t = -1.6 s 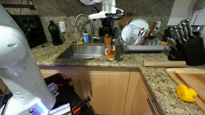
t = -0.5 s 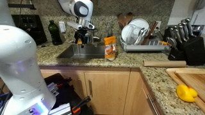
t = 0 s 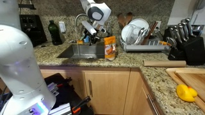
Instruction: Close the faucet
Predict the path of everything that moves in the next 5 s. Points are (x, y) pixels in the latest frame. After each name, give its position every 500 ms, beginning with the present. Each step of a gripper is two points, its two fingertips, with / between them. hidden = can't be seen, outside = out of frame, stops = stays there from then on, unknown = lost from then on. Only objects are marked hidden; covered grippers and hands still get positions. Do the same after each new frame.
gripper: (90, 46)/(85, 40) (89, 46)/(82, 42) (79, 49)/(72, 45) (75, 51)/(68, 49) (73, 51)/(63, 50) (66, 45)/(55, 47) (76, 41)/(63, 44) (84, 38)/(73, 42) (91, 37)/(83, 41) (98, 36)/(94, 40) (97, 40)/(94, 44)

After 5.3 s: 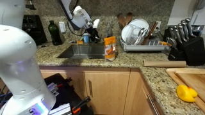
gripper: (98, 38)/(97, 43) (102, 36)/(102, 42) (97, 36)/(98, 42) (97, 31)/(98, 38) (100, 31)/(100, 38) (102, 36)/(101, 42) (101, 35)/(101, 42) (99, 30)/(100, 37) (99, 28)/(100, 35) (99, 25)/(99, 32) (102, 27)/(102, 34)

